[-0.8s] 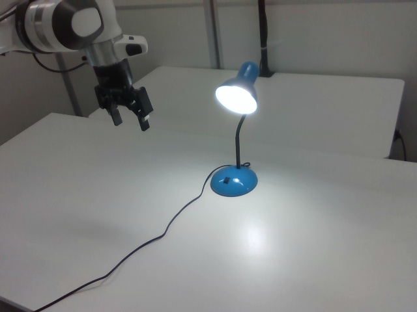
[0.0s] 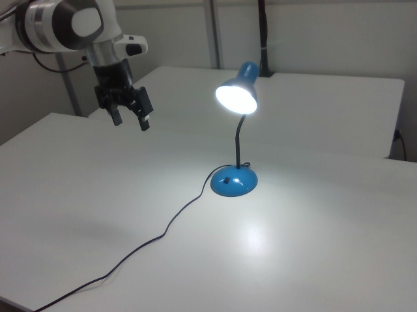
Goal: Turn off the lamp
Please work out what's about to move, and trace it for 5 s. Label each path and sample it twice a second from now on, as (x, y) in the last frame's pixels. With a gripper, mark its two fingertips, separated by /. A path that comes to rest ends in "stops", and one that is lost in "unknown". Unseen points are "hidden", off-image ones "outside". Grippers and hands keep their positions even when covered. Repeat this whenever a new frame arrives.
gripper: (146, 129)/(121, 124) (146, 129)/(122, 125) (138, 132)/(132, 131) (136, 132)/(135, 132) (154, 135)/(154, 135) (186, 150)/(186, 150) (201, 164)/(201, 164) (211, 172)/(210, 172) (221, 178)/(220, 178) (225, 180)/(225, 180) (230, 182)/(229, 182)

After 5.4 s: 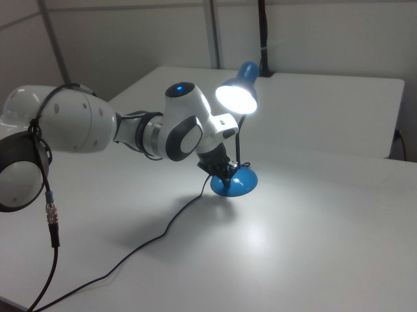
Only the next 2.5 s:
gripper: (229, 184)/(229, 184) (229, 184)/(229, 184) (229, 185)/(229, 185) (220, 190)/(220, 190) (163, 161)/(162, 161) (132, 131)/(122, 130)

